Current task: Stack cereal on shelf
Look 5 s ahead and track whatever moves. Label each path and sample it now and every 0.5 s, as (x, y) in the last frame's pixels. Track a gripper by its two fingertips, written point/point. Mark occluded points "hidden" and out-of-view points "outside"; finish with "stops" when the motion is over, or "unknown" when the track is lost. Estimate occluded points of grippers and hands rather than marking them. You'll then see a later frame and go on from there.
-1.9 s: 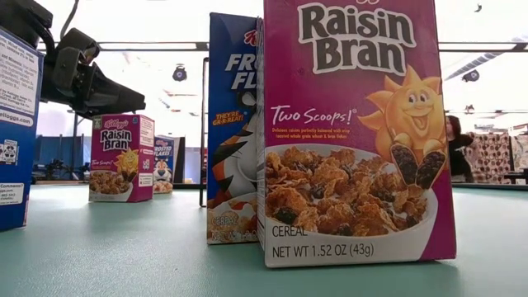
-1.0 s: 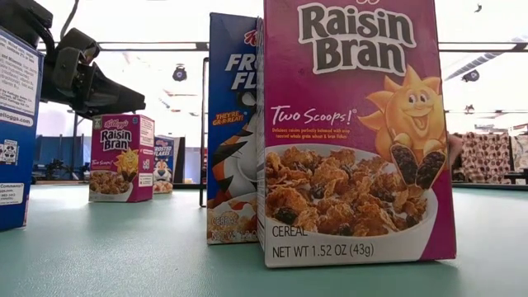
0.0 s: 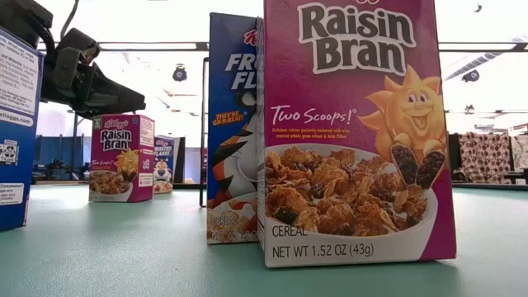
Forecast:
purple Raisin Bran cereal box: (355, 124) (346, 125) (333, 125) (331, 125) (331, 125) (334, 125) (342, 125) (387, 119) (456, 109) (499, 106) (491, 116)
right gripper: outside outside outside outside outside (365, 19)/(363, 58) (369, 45)/(363, 68) (411, 57)/(402, 73) (477, 59)/(466, 74) (518, 67)/(511, 80) (507, 86)/(515, 95)

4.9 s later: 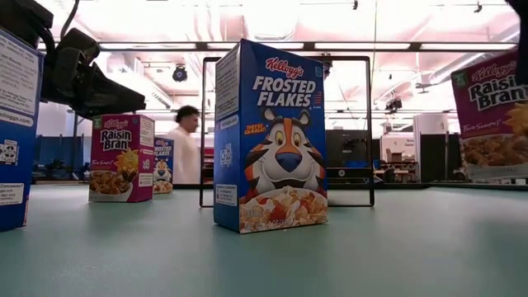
purple Raisin Bran cereal box: (501, 114) (453, 125) (399, 118) (361, 126) (331, 132) (317, 135) hidden hidden hidden hidden hidden
right gripper: (520, 83)/(523, 92) (458, 99)/(483, 104) (399, 97)/(422, 101) (358, 108)/(379, 111) (326, 116)/(345, 118) (312, 121)/(332, 122) (306, 124)/(327, 125) (300, 122)/(326, 123) (294, 121)/(328, 123) (290, 125)/(330, 126) (288, 125)/(329, 127)

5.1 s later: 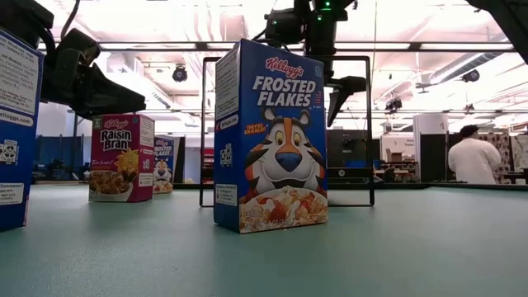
right gripper: (288, 125)/(328, 127) (285, 124)/(324, 126) (282, 123)/(320, 124) (282, 121)/(320, 123) (289, 118)/(328, 120) (299, 103)/(339, 106) (325, 64)/(361, 71) (360, 27)/(385, 38) outside outside outside

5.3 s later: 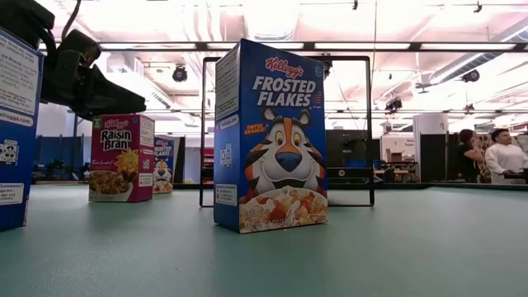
blue Frosted Flakes cereal box: (270, 137) (270, 137) (269, 137) (274, 137) (311, 133) (387, 120) (457, 111) (468, 97) (428, 103) (386, 101) (341, 106)
right gripper: outside (261, 46)/(241, 61) (267, 87)/(246, 96) (276, 101)/(259, 107) (302, 99)/(294, 105) (372, 87)/(363, 94) (438, 84)/(432, 91) (455, 78)/(463, 84) (418, 88)/(440, 88) (378, 88)/(403, 86) (328, 94)/(353, 90)

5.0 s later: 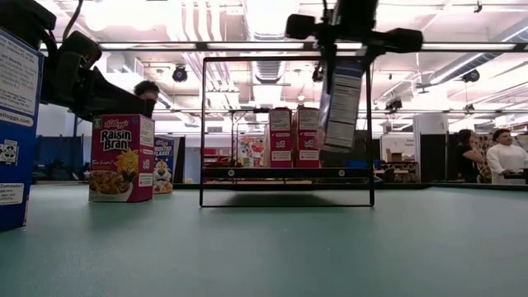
blue Frosted Flakes cereal box: (341, 106) (311, 111) (294, 120) (289, 125) stops
right gripper: (328, 94)/(353, 90) (300, 100)/(324, 96) (285, 110)/(307, 106) (280, 116)/(302, 111) (277, 116)/(301, 112) (276, 117)/(305, 112) (272, 104)/(311, 104) (270, 82)/(317, 89) (289, 30)/(333, 44) (349, 4)/(376, 23) (382, 24)/(393, 68)

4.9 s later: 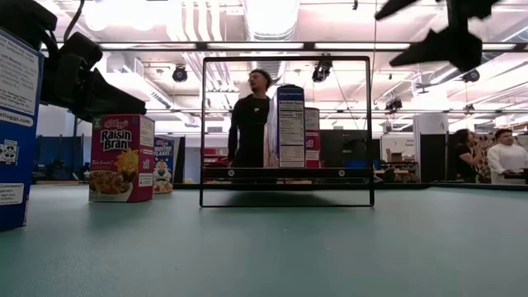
left gripper: (145, 102)/(146, 111) (145, 102)/(146, 111) (145, 102)/(146, 111) (145, 102)/(146, 111) (145, 102)/(146, 111) (145, 102)/(146, 111) (145, 102)/(146, 111) (145, 61)/(149, 78) (147, 47)/(150, 66) (151, 64)/(146, 82) (159, 76)/(148, 90)
right gripper: (376, 18)/(390, 64) (407, 45)/(402, 85) (422, 64)/(408, 96) (413, 76)/(405, 104) (405, 88)/(401, 111) stops

